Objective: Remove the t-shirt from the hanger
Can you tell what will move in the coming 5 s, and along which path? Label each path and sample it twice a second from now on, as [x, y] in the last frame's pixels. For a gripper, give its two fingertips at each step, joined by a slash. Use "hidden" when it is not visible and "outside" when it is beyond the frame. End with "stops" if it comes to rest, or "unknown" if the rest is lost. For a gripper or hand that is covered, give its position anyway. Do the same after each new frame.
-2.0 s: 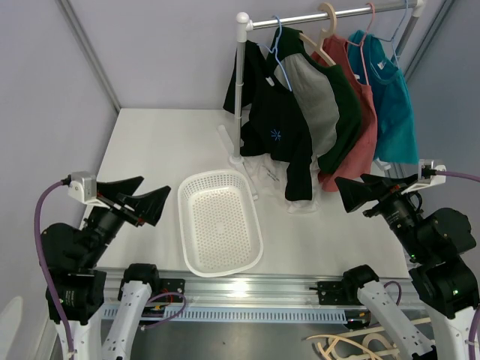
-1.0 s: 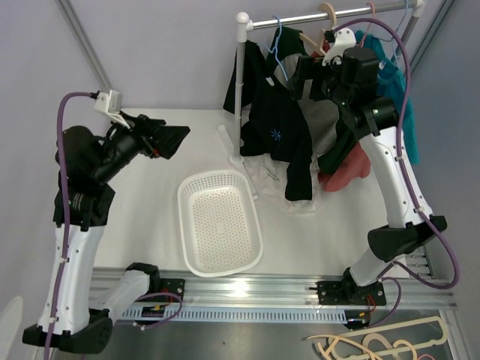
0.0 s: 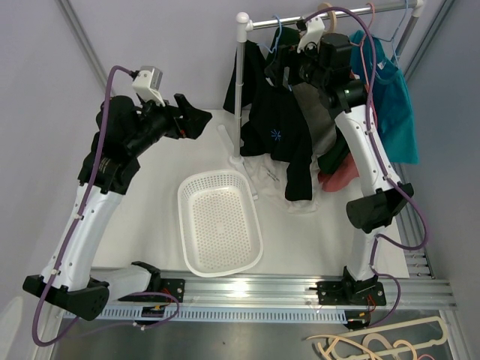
black t-shirt: [274, 120] [274, 120] [275, 119] [278, 113] [287, 119] [286, 129] [282, 131] [280, 131] [276, 141] [278, 150] [281, 135]
blue wire hanger: [275, 60] [275, 60] [277, 58] [281, 50] [309, 59] [321, 77] [313, 82] [312, 81] [306, 78] [300, 84] [311, 81]
robot's left gripper: [185, 110]/[211, 114] [183, 107]/[210, 111] [183, 107]/[209, 112] [182, 104]/[211, 111] [210, 111]/[241, 131] [254, 167]/[277, 194] [271, 163]/[297, 186] [288, 165]/[291, 168] [289, 182]/[289, 182] [299, 224]/[299, 224] [286, 201]/[286, 201]
robot's right gripper: [265, 71]/[286, 64] [266, 60]/[274, 57] [276, 56]/[276, 56] [278, 47]/[278, 47] [308, 56]/[308, 56] [320, 70]/[320, 70] [310, 76]/[310, 76] [310, 75]/[310, 75] [306, 66]/[306, 66] [300, 64]/[300, 64] [312, 50]/[312, 50]

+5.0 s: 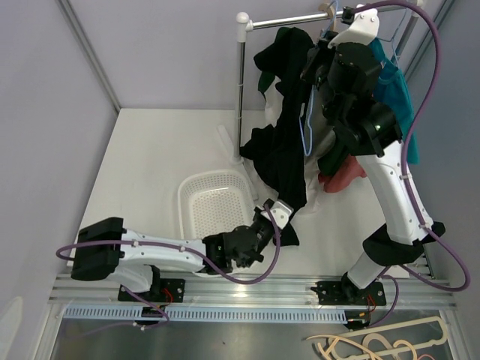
black t-shirt: [281, 135] [278, 135] [266, 133] [257, 102] [197, 149] [169, 179] [198, 173] [202, 171] [220, 206] [223, 222] [225, 224]
blue wire hanger: [311, 81] [316, 123] [342, 144] [340, 140] [312, 118] [298, 103] [292, 90] [286, 79] [280, 65] [271, 67] [264, 75]
robot's left gripper: [286, 201]/[286, 201] [289, 134]/[289, 134] [264, 87]/[264, 87] [234, 44]/[234, 44] [138, 11]/[138, 11] [150, 60]/[150, 60] [186, 64]/[186, 64] [176, 55]/[176, 55] [223, 140]/[223, 140] [205, 204]/[205, 204] [225, 225]/[226, 225]
robot's right gripper: [312, 50]/[312, 50] [310, 95]/[310, 95] [339, 117]/[339, 117] [341, 115]/[341, 115] [312, 94]/[312, 94] [295, 85]/[295, 85] [291, 68]/[291, 68] [287, 59]/[287, 59] [278, 44]/[278, 44] [264, 48]/[264, 48] [258, 57]/[258, 57]

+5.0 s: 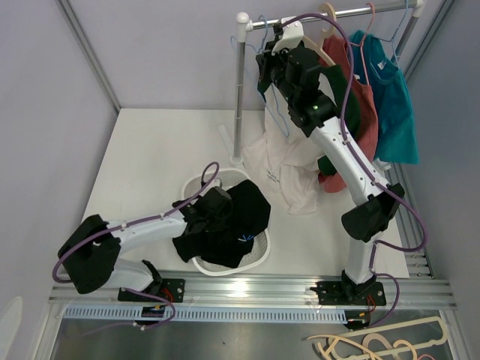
green and white t-shirt: [304, 120] [304, 120] [304, 120] [304, 120] [304, 120] [304, 120] [302, 119] [306, 122] [309, 123] [296, 143] [298, 142]
beige hanger: [321, 56] [321, 56] [321, 56] [321, 56] [321, 56] [321, 56] [320, 55] [325, 59] [332, 60] [328, 87] [341, 86]
robot's left gripper: [225, 225]/[225, 225] [201, 199]/[227, 196] [192, 171]/[221, 173] [215, 146]/[247, 154] [221, 140]/[254, 151] [222, 140]/[254, 152] [219, 139]/[251, 150] [213, 137]/[246, 148] [208, 139]/[241, 149] [252, 156]/[282, 178] [278, 194]/[302, 223]
robot's right gripper: [258, 57]/[258, 57] [261, 53]/[269, 51] [304, 35]/[331, 33] [320, 46]/[351, 40] [317, 47]/[338, 42] [315, 37]/[326, 33] [319, 32]/[319, 32] [324, 37]/[325, 37] [333, 37]/[334, 37] [329, 65]/[329, 65] [349, 58]/[350, 59]

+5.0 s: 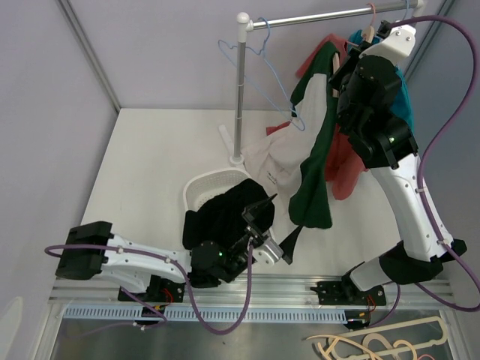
green and white t-shirt: [299, 142] [299, 142] [297, 140] [297, 135] [296, 139] [298, 163] [297, 164] [289, 161] [276, 147] [234, 137] [220, 161]
beige hanger: [341, 86] [338, 86] [336, 85] [334, 86] [334, 83] [335, 79] [335, 88] [340, 114] [334, 107] [322, 86] [310, 70]
robot's left gripper: [278, 194]/[302, 223] [288, 190]/[314, 213] [286, 173]/[312, 194] [314, 176]/[314, 176] [315, 193]/[315, 193] [317, 225]/[317, 225] [316, 208]/[316, 208] [307, 141]/[307, 141] [297, 117]/[297, 117] [215, 41]/[215, 41] [223, 81]/[223, 81]
robot's right gripper: [349, 58]/[350, 59] [347, 58]/[347, 58] [344, 59]/[344, 59] [340, 61]/[340, 61] [341, 54]/[341, 54] [346, 46]/[346, 46] [339, 49]/[339, 49] [351, 80]/[351, 80] [347, 68]/[347, 68] [317, 44]/[318, 44] [309, 29]/[309, 29]

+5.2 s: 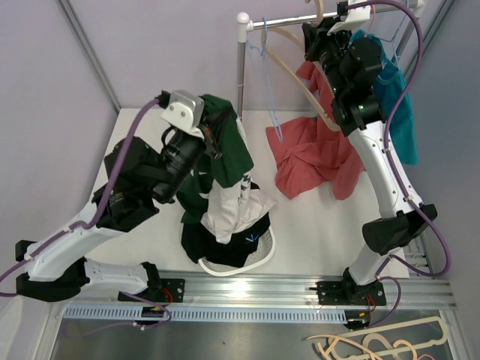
blue wire hanger: [266, 78] [263, 72] [259, 69] [261, 73] [265, 79] [265, 79] [264, 79] [261, 80] stops
green and white t-shirt: [222, 174] [233, 197] [231, 202] [229, 202] [229, 199] stops
beige hanger: [307, 66] [299, 62] [290, 70] [278, 74] [267, 75] stops
robot's left gripper: [228, 105]/[228, 105] [236, 188]/[236, 188] [232, 214]/[232, 214] [234, 210]/[234, 210] [228, 207]/[231, 207] [207, 180]/[217, 180] [196, 149]/[222, 151] [204, 134]/[235, 141] [202, 129]/[234, 137] stops
robot's right gripper: [307, 24]/[307, 24] [298, 20]/[298, 20] [285, 37]/[285, 37] [281, 42]/[282, 42] [263, 51]/[274, 47] [282, 47]/[296, 43] [351, 18]/[371, 18] [349, 59]/[366, 62] [354, 59]/[372, 61] [356, 58]/[356, 58] [356, 49]/[356, 49]

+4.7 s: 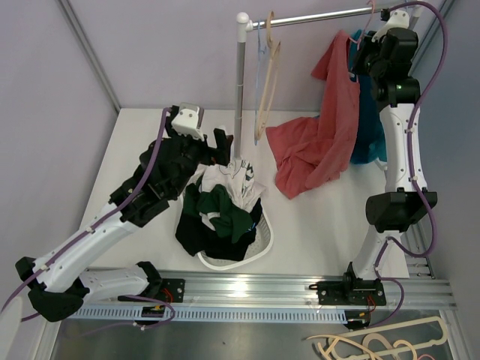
red t-shirt: [321, 128] [326, 122] [321, 141] [320, 152] [319, 156] [319, 156] [319, 148] [321, 170] [316, 169] [306, 177] [290, 171]
pink wire hanger: [358, 52] [362, 47] [356, 67] [361, 74] [362, 75] [359, 76] [355, 74] [343, 78] [351, 78] [355, 107] [349, 87]
robot's left gripper: [199, 127]/[231, 135] [209, 126]/[239, 138] [254, 148]/[280, 176] [296, 183]/[315, 214] [306, 172]/[330, 204] [324, 176]/[342, 204] [342, 193]/[342, 193] [347, 229]/[347, 229] [333, 226]/[333, 226] [330, 143]/[330, 143] [317, 156]/[317, 156]
robot's right gripper: [354, 56]/[354, 56] [361, 42]/[361, 42] [353, 73]/[353, 73] [361, 73]/[361, 73] [356, 78]/[356, 78] [352, 78]/[352, 78] [348, 76]/[348, 76] [338, 70]/[338, 70] [347, 66]/[347, 66] [348, 97]/[348, 97] [351, 77]/[351, 77]

